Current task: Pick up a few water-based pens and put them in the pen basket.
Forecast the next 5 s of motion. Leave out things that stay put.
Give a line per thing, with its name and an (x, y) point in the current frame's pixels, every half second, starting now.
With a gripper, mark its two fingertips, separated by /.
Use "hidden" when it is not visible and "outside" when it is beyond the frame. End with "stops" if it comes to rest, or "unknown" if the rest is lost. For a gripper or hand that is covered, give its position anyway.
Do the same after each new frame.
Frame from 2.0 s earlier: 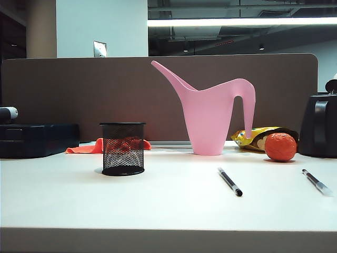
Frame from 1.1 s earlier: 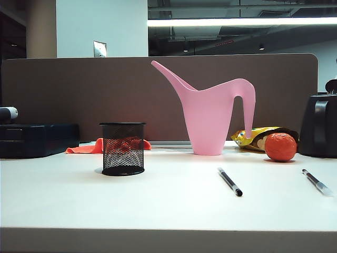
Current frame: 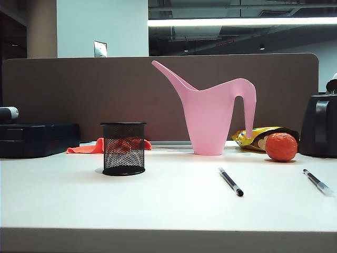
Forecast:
black gel pen with clear cap: (230, 182) (230, 182) (230, 182) (230, 182) (230, 182) (228, 179) (209, 141) (161, 77) (135, 83) (125, 101) (115, 133)
robot's right gripper: outside outside (248, 105)/(270, 114) (212, 155)/(239, 163) (215, 175)/(242, 180) (217, 182)/(221, 183) (194, 130)/(197, 131) (153, 65)/(156, 67) (130, 78)/(132, 79) (119, 91)/(121, 92) (116, 93)/(126, 98)

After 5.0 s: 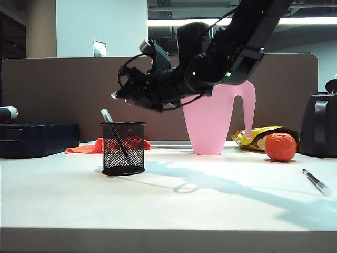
black gel pen with clear cap: (318, 183) (318, 183) (318, 183) (318, 183) (318, 183) (320, 183) (322, 183) (307, 181) (249, 146) (185, 80) (158, 78)
robot's right gripper: (116, 94)/(127, 100) (176, 71)/(178, 72) (267, 115)/(269, 115) (296, 163)/(319, 162) (296, 166)/(318, 164) (315, 178)/outside (310, 180)/(329, 181) (309, 182)/(313, 182) (242, 142)/(245, 144) (182, 69)/(184, 71) (159, 65)/(161, 67)

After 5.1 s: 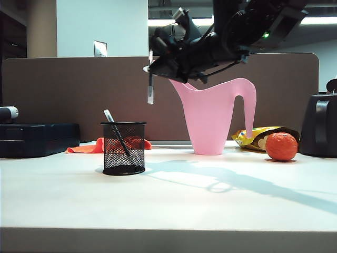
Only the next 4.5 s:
black gel pen with clear cap: (151, 77) (135, 98) (128, 123) (124, 140) stops
robot's right gripper: (149, 68)/(152, 70) (128, 91)/(131, 93) (129, 97)/(134, 100) (162, 70)/(163, 70) (247, 29)/(249, 30) outside outside outside outside outside

